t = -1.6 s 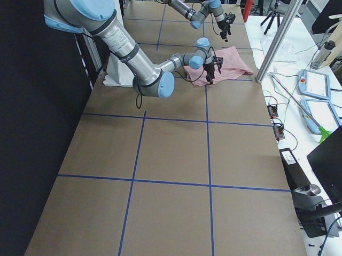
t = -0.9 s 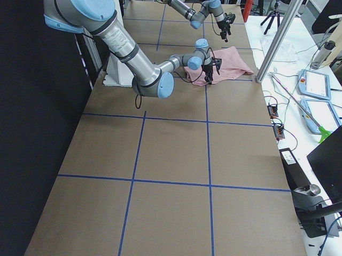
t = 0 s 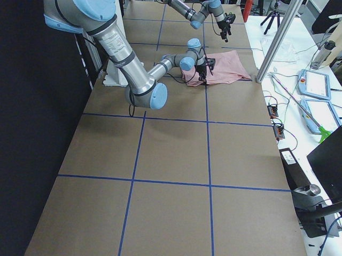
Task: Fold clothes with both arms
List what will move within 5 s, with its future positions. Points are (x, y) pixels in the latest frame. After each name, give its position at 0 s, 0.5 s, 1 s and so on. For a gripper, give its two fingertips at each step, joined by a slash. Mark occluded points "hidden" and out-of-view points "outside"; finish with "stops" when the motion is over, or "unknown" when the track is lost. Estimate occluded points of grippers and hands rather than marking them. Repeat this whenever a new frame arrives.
pink cloth: (218, 69) (207, 74) (200, 79) (198, 81) stops
robot's left gripper: (230, 37)/(227, 43) (230, 37)/(226, 44) (229, 38)/(226, 45) (228, 39)/(224, 46) (225, 41)/(222, 46) (203, 49)/(200, 53) (178, 59)/(176, 62) (171, 62)/(170, 66) (168, 63)/(167, 66) (165, 65)/(164, 68) (164, 63)/(164, 66)
robot's right gripper: (205, 83)/(205, 83) (186, 86)/(186, 86) (181, 90)/(181, 90) (180, 94)/(180, 94) (178, 90)/(178, 95) (173, 84)/(172, 94) stops

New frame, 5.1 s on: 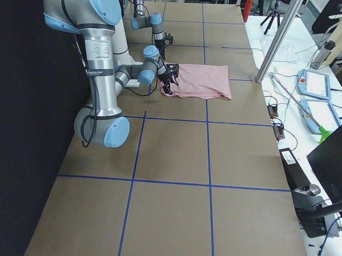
robot's right gripper: (173, 84)/(171, 94) (173, 84)/(172, 94) (173, 84)/(172, 95) (173, 84)/(172, 95) (173, 84)/(172, 95) (173, 84)/(172, 95) (173, 83)/(171, 94) (173, 78)/(169, 87) (171, 83)/(165, 89) stops

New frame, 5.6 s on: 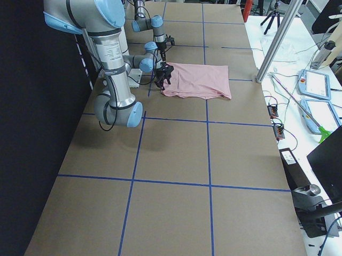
pink cloth: (197, 81) (197, 81) (197, 81) (197, 81) (197, 81) (197, 81) (195, 80) (189, 78) (183, 77) (182, 77) (184, 78)
robot's left gripper: (165, 66)/(165, 66) (165, 65)/(165, 65) (165, 65)/(165, 65) (165, 65)/(165, 66) (165, 65)/(165, 66) (165, 65)/(165, 65) (163, 59)/(163, 59) (155, 42)/(155, 42) (156, 44)/(156, 44) (164, 49)/(164, 49) (174, 51)/(174, 52)
robot's right gripper: (169, 85)/(164, 90) (169, 86)/(164, 91) (169, 87)/(165, 91) (169, 87)/(165, 91) (168, 88)/(167, 90) (168, 89)/(167, 89) (168, 83)/(167, 84) (158, 69)/(158, 69) (157, 69)/(156, 70) (165, 73)/(164, 73) (177, 75)/(176, 76)

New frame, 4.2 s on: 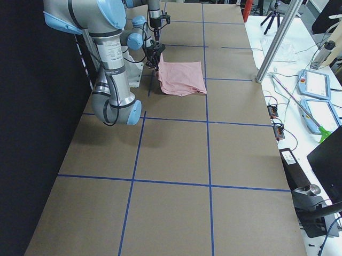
pink cloth: (180, 77) (183, 78) (185, 79) (187, 79) stops
robot's left gripper: (158, 46)/(158, 46) (168, 50)/(168, 51) (179, 52)/(179, 52) (197, 56)/(197, 56) (208, 47)/(207, 51) (209, 32)/(206, 37) (215, 3)/(209, 10) outside outside outside outside
robot's right gripper: (158, 71)/(158, 71) (169, 75)/(169, 75) (181, 75)/(181, 76) (200, 81)/(199, 83) (218, 83)/(215, 90) (216, 86)/(215, 95) (212, 105)/(215, 116) (195, 143)/(198, 160) (173, 164)/(172, 183) (165, 170)/(162, 189) (165, 170)/(162, 189)

